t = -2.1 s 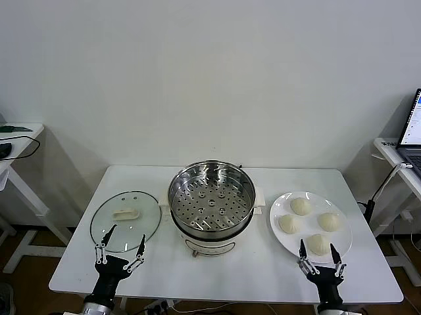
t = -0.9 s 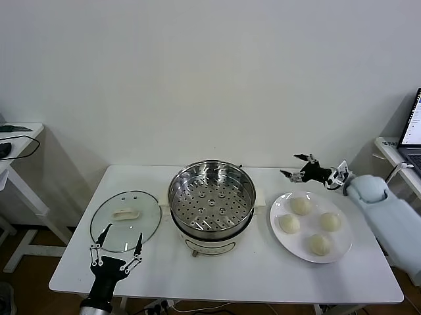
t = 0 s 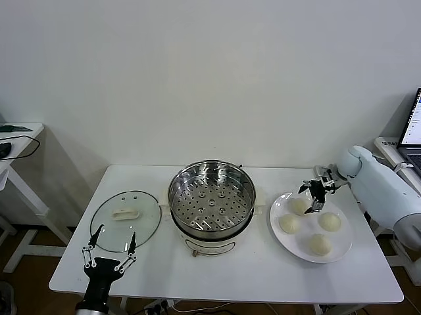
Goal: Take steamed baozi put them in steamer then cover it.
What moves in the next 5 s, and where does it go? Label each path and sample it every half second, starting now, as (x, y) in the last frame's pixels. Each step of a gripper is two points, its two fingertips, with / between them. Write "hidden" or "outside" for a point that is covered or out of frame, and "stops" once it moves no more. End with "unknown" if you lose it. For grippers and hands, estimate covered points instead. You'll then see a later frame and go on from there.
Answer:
white baozi: (301, 206) (301, 206) (295, 198) (268, 167) (227, 166) (213, 180) (211, 183) stops
robot's left gripper: (101, 226)/(134, 233) (98, 225)/(132, 231) (97, 223)/(132, 230) (97, 221)/(132, 227) (97, 221)/(132, 227) (95, 222)/(131, 228) (94, 223)/(129, 228) (94, 221)/(130, 227) (100, 222)/(135, 228) (102, 225)/(137, 231) (103, 227)/(137, 233)
robot's right gripper: (304, 197)/(310, 216) (302, 200)/(307, 216) (293, 181)/(301, 197) (243, 153)/(260, 164) (212, 172)/(231, 176) (205, 183)/(224, 186) (202, 184)/(225, 187) (234, 156)/(254, 172) (286, 182)/(297, 202) (292, 207)/(301, 228) (287, 214)/(295, 235)

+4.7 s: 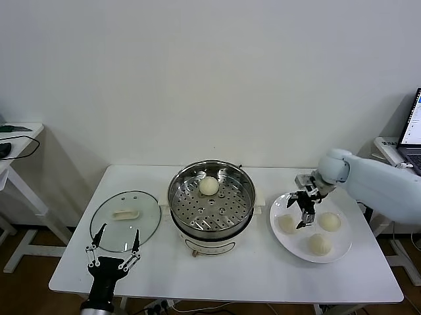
white baozi: (289, 224) (289, 224) (289, 222) (259, 209) (230, 196) (204, 191) (192, 204) (190, 207) stops
robot's left gripper: (103, 225)/(138, 231) (103, 227)/(137, 233) (100, 226)/(135, 232) (99, 221)/(135, 227) (99, 217)/(135, 223) (95, 215)/(132, 220) (93, 215)/(130, 220) (92, 215)/(129, 220) (96, 216)/(134, 221) (97, 218)/(134, 223) (92, 217)/(130, 222)
robot's right gripper: (290, 212)/(299, 233) (286, 214)/(293, 234) (289, 212)/(294, 227) (274, 172)/(283, 187) (223, 173)/(233, 188) (196, 192)/(205, 206) (188, 202)/(196, 216) (189, 191)/(201, 212) (251, 167)/(265, 189) (307, 204)/(323, 226) (319, 229)/(334, 252)

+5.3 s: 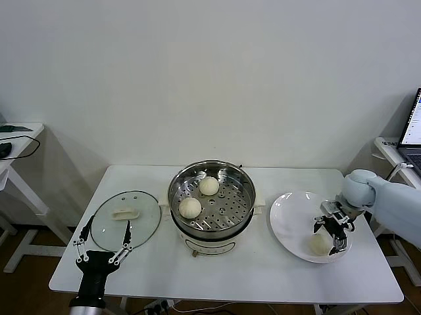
white baozi: (319, 244) (316, 238) (294, 206) (246, 175) (226, 198) (224, 214) (222, 218) stops
robot's left gripper: (91, 218)/(128, 222) (87, 217)/(125, 222) (89, 218)/(126, 222) (91, 218)/(129, 223) (87, 217)/(125, 221) (83, 215)/(122, 220) (79, 213)/(119, 217) (79, 212)/(120, 216) (83, 211)/(123, 215) (87, 212)/(126, 216) (83, 212)/(123, 216)
robot's right gripper: (318, 234)/(332, 256) (315, 236)/(326, 253) (282, 185)/(297, 201) (229, 175)/(250, 182) (218, 207)/(240, 205) (217, 219)/(238, 215) (213, 222)/(237, 216) (220, 196)/(245, 195) (282, 166)/(301, 185) (333, 199)/(343, 221) (336, 212)/(343, 234)

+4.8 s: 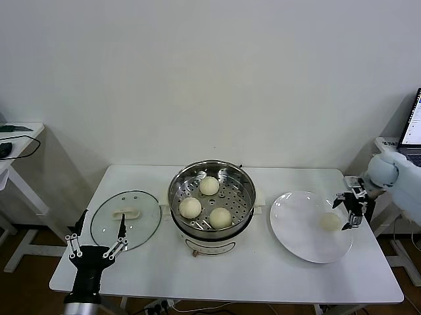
white baozi: (330, 222) (330, 222) (328, 219) (297, 184) (257, 170) (238, 181) (236, 190) (236, 196) stops
robot's left gripper: (84, 212)/(123, 216) (80, 211)/(120, 214) (80, 211)/(120, 214) (83, 209)/(123, 213) (88, 207)/(127, 211) (88, 207)/(127, 211) (85, 207)/(124, 211) (84, 206)/(123, 210) (81, 204)/(120, 208) (78, 195)/(117, 200) (94, 189)/(125, 199)
robot's right gripper: (338, 210)/(346, 232) (332, 213)/(338, 234) (330, 211)/(336, 227) (302, 173)/(310, 189) (250, 164)/(259, 180) (238, 176)/(247, 192) (234, 187)/(243, 202) (234, 186)/(246, 203) (219, 176)/(231, 197) (202, 111)/(194, 137) (276, 100)/(250, 112)

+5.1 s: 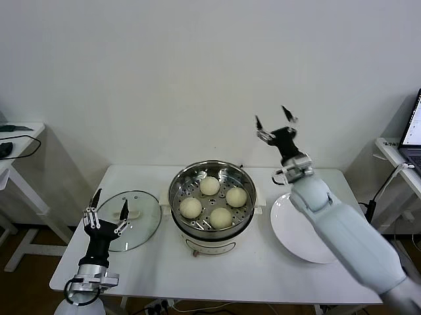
glass lid with white handle: (126, 221) (126, 221) (126, 221) (126, 221) (126, 221) (126, 221) (126, 221) (125, 219) (115, 196) (141, 185) (192, 184)
robot's left gripper: (98, 190)/(126, 200) (120, 203)/(134, 217) (124, 205)/(132, 219) (121, 200)/(128, 214) (119, 198)/(127, 212) (120, 196)/(128, 210) (122, 198)/(127, 207) (125, 202)/(126, 204) (111, 186)/(112, 188) (118, 149)/(121, 151) (182, 155)/(184, 157)
robot's right gripper: (289, 110)/(263, 119) (318, 165)/(292, 166) (324, 192)/(297, 191) (325, 198)/(298, 197) (326, 199)/(299, 199) (326, 199)/(298, 199) (328, 197)/(300, 197) (327, 196)/(299, 196) (324, 196)/(296, 195) (326, 194)/(298, 194) (328, 195)/(300, 194)

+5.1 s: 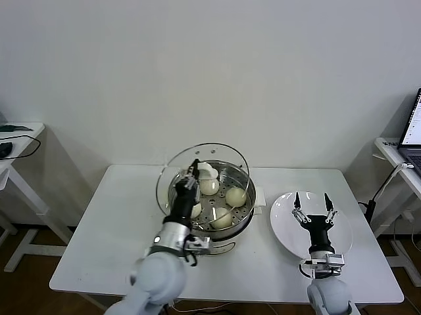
glass lid with white handle: (203, 184) (211, 192) stops
robot's left gripper: (192, 158)/(193, 161) (209, 168)/(209, 171) (214, 170)/(214, 172) (214, 171)/(214, 174) (214, 173)/(214, 175) (215, 173)/(215, 176) (215, 174)/(215, 177) (212, 169)/(213, 184) (194, 169)/(201, 189) (135, 174)/(163, 190) (114, 199)/(142, 207)
robot's right gripper: (328, 196)/(300, 194) (329, 196)/(301, 194) (330, 196)/(302, 195) (330, 196)/(302, 195) (330, 196)/(302, 195) (330, 196)/(303, 194) (330, 196)/(303, 194) (329, 195)/(301, 193) (330, 193)/(302, 192) (329, 201)/(302, 198) (325, 212)/(299, 209)

